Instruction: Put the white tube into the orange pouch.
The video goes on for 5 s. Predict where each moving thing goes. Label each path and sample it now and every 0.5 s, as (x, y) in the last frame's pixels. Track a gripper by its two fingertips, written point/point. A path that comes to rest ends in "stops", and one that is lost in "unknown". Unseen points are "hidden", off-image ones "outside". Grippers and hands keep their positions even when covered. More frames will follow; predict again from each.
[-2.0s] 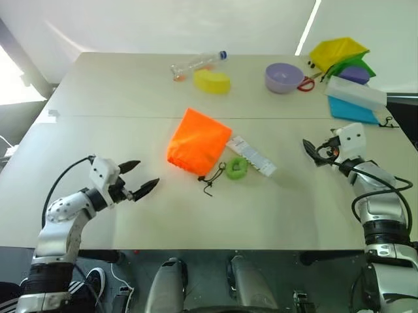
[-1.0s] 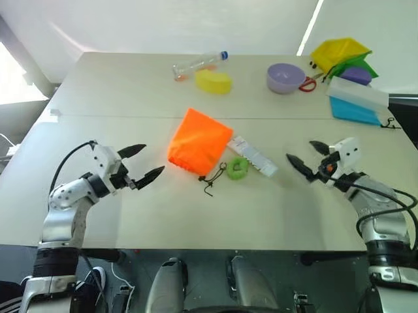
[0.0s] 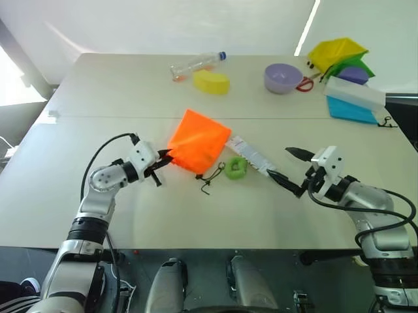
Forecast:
orange drawstring pouch: (199, 142) (195, 151) (196, 151) (196, 151) (196, 151) (197, 146) (197, 140) (197, 138) (195, 138) (195, 139) (190, 138)
white tube: (251, 156) (251, 156) (252, 156) (233, 175) (214, 193) (220, 179) (230, 162) (230, 162) (216, 164) (221, 164) (206, 156)
left gripper: (172, 149)/(174, 157) (171, 170)/(175, 172) (174, 170)/(178, 173) (173, 169)/(177, 172) (173, 168)/(177, 172) (182, 163)/(187, 167) (192, 158)/(198, 160) (196, 156)/(202, 159) (193, 160)/(199, 162) stops
right gripper: (266, 170)/(285, 148) (263, 176)/(280, 156) (257, 171)/(272, 160) (245, 191)/(256, 177) (231, 209)/(240, 193) (232, 193)/(243, 180) (237, 175)/(249, 163) (239, 178)/(252, 168) (220, 177)/(233, 166) (227, 177)/(239, 168) (212, 169)/(225, 160)

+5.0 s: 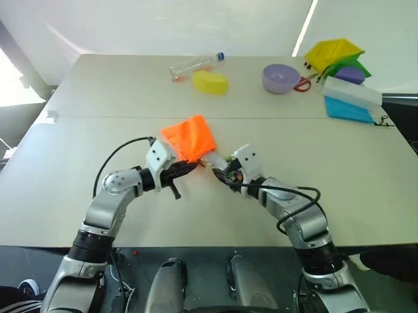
orange drawstring pouch: (190, 138) (184, 139) (180, 140) (179, 141) (178, 142) (177, 143) (177, 143) (179, 146) (180, 147) (184, 155) (186, 157)
white tube: (206, 156) hidden hidden (181, 152) (178, 152) (176, 153) (176, 153) (178, 154) (180, 155) hidden hidden
green fuzzy ring: (233, 165) hidden hidden (222, 153) (221, 153) (220, 152) (225, 153) (242, 159) (256, 164) (268, 164) (275, 162)
left gripper: (192, 160)/(199, 163) (192, 161)/(198, 164) (191, 162)/(197, 164) (187, 165)/(193, 167) (173, 169)/(180, 171) (167, 170)/(174, 173) (170, 171)/(177, 173) (175, 174)/(182, 177) (179, 177)/(185, 180) (176, 183)/(182, 186) (185, 181)/(190, 198)
right gripper: (212, 169)/(225, 160) (199, 166)/(212, 155) (189, 167)/(200, 154) (195, 180)/(207, 159) (211, 169)/(225, 150) (208, 164)/(221, 150) (220, 160)/(225, 155) (239, 167)/(245, 162) (254, 171)/(261, 167) (270, 171)/(276, 166) (274, 170)/(280, 164)

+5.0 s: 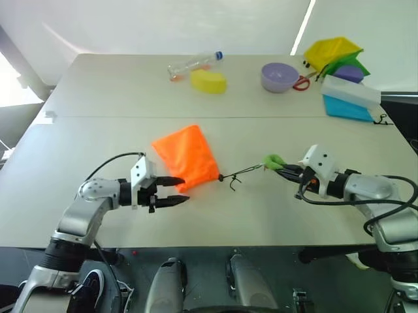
green fuzzy ring: (275, 162) (272, 162) (271, 161) (271, 161) (270, 160) (270, 159) (271, 158) (275, 155) (278, 153) (276, 158) (272, 169)
left gripper: (185, 181)/(190, 198) (204, 138)/(208, 154) (215, 154)/(217, 170) (227, 170)/(226, 186) (227, 174)/(224, 189) (227, 176)/(225, 187) (225, 179)/(224, 187) (217, 181)/(215, 187) (199, 185)/(198, 190) (205, 173)/(203, 186) (215, 158)/(211, 182)
right gripper: (274, 170)/(280, 164) (271, 170)/(278, 164) (270, 168)/(277, 164) (269, 167)/(276, 163) (268, 167)/(275, 162) (268, 166)/(275, 162) (270, 166)/(277, 161) (277, 162)/(282, 157) (281, 159)/(286, 155) (275, 164)/(285, 153) (265, 174)/(282, 152)

